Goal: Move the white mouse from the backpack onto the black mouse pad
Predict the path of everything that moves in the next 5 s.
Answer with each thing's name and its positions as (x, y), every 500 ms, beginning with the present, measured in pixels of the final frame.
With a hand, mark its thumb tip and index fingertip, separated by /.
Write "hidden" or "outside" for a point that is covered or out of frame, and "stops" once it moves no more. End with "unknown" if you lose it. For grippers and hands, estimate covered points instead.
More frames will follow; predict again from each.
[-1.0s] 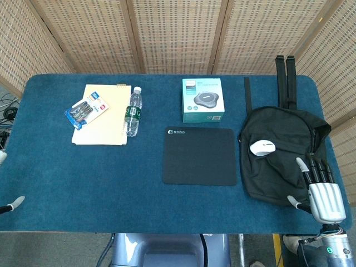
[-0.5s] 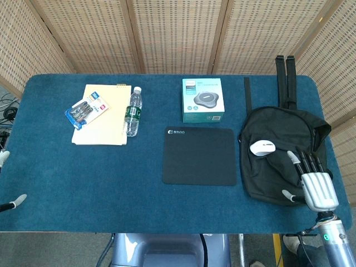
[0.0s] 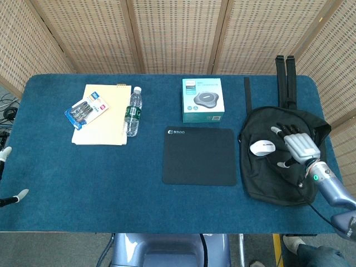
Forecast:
white computer mouse: (263, 148) (263, 148) (263, 148) (259, 149) (240, 151) (202, 163) (198, 163) (198, 156) (197, 150) stops
left robot hand: (27, 190)/(10, 148) (28, 187)/(11, 146) (27, 185)/(9, 144) (28, 185)/(11, 143) (32, 187)/(17, 145) (34, 188)/(21, 147) (32, 187)/(19, 146) (32, 185)/(19, 145) (34, 186)/(20, 145) (38, 190)/(27, 148) (41, 194)/(32, 151)
right robot hand: (278, 164)/(272, 129) (273, 157)/(263, 126) (268, 157)/(260, 134) (265, 158)/(260, 141) (246, 157)/(238, 142) (209, 163)/(191, 154) (204, 161)/(185, 158) (202, 153)/(183, 150) (198, 149)/(185, 142) (228, 156)/(223, 135) (273, 169)/(265, 132)

